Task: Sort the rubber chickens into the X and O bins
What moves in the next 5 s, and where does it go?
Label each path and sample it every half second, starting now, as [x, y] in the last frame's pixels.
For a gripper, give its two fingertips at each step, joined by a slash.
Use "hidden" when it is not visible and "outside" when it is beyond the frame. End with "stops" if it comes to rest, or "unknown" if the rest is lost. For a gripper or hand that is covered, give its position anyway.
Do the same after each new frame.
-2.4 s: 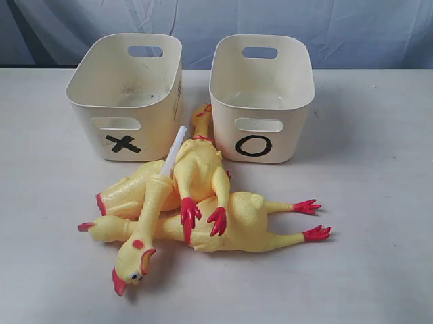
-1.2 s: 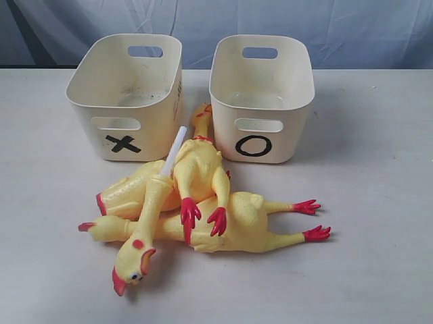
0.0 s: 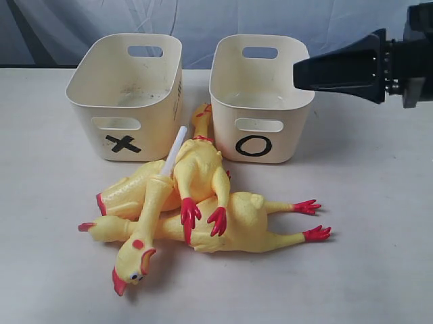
rubber chicken head with white tube: [147, 221] [147, 221] [147, 221] [147, 221] [147, 221] [150, 221] [81, 190] hidden [118, 14] [148, 84] hidden
robot's right gripper: [289, 74]/[289, 74] outside [355, 114]/[355, 114] [172, 154]/[195, 106] [128, 309]/[85, 261] [154, 270]/[117, 239] [82, 272]/[63, 264] outside outside outside [32, 109]/[53, 67]

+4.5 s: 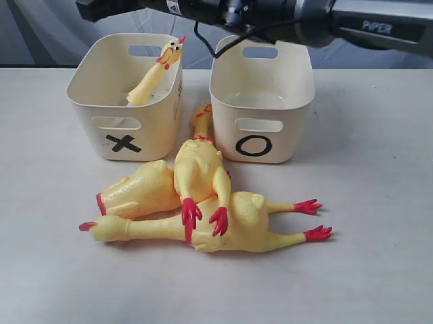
headless rubber chicken body: [152, 188] [152, 188] [152, 188] [152, 188] [152, 188] [152, 188] [152, 188] [152, 188] [148, 183] stops
robot's right gripper: outside [32, 109]/[53, 67] [104, 4]/outside [182, 81]/[182, 81] [175, 208]/[197, 160] [188, 171]/[185, 132] [146, 218]/[138, 181] [140, 195]/[138, 189] [131, 200]/[121, 167] [139, 184]/[133, 148] [141, 195]/[133, 169]

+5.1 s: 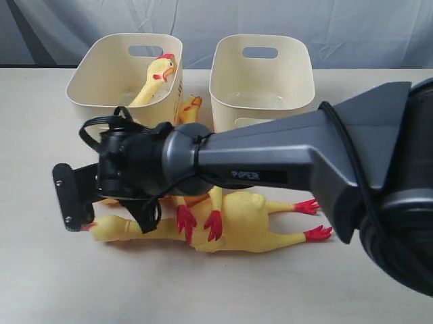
headless rubber chicken body: [146, 181] [17, 93] [42, 27] [101, 40] [117, 76] [116, 81] stops
whole rubber chicken: [214, 224] [214, 224] [214, 224] [214, 224] [214, 224] [214, 224] [214, 221] [215, 215] [216, 208] [240, 123] [270, 13]
whole rubber chicken: [193, 167] [163, 177] [156, 174] [156, 174] [156, 174] [156, 174] [154, 176] [150, 182] [146, 188] [141, 191] [137, 190]
cream bin marked X: [127, 97] [119, 92] stops
robot's right gripper: [135, 189]/[127, 165] [16, 84]/[20, 56] outside [100, 23]/outside [122, 73]/[135, 47] [190, 187]/[197, 158] [226, 247]/[229, 195] [233, 260]/[232, 223] [229, 296]/[230, 248] [258, 152]/[264, 96] outside

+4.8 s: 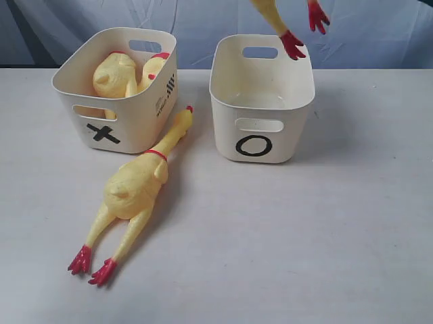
whole rubber chicken: [274, 0] [265, 32] [262, 39] [253, 56] [247, 69] [248, 69] [248, 70] [248, 70] [249, 70] hidden hidden
whole rubber chicken: [137, 190] [137, 190] [137, 190] [137, 190] [137, 190] [137, 190] [137, 189] [137, 187] [128, 221] [107, 161] [120, 74]
robot's right gripper: outside [249, 17]/[279, 5] [242, 14]/outside [228, 23]/outside [171, 185]/[161, 144] [123, 140]/[123, 140] [105, 214]/[91, 163] [141, 216]/[131, 174] [150, 231]/[145, 200] [60, 294]/[54, 248] [185, 25]/outside

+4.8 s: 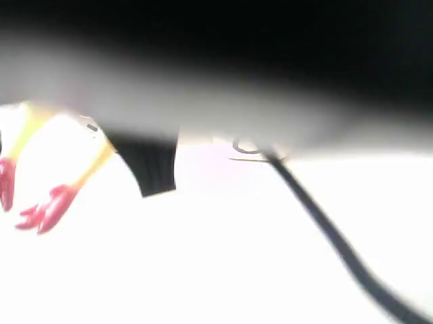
whole rubber chicken: [91, 78] [163, 68] [236, 58] [278, 55] [277, 60] [275, 65] stops
robot's right gripper: [129, 83]/[119, 41] [233, 39]/[229, 18] [283, 14]/outside [293, 64]/[283, 29] [312, 11]/outside [368, 158]/[368, 158] outside outside outside outside outside

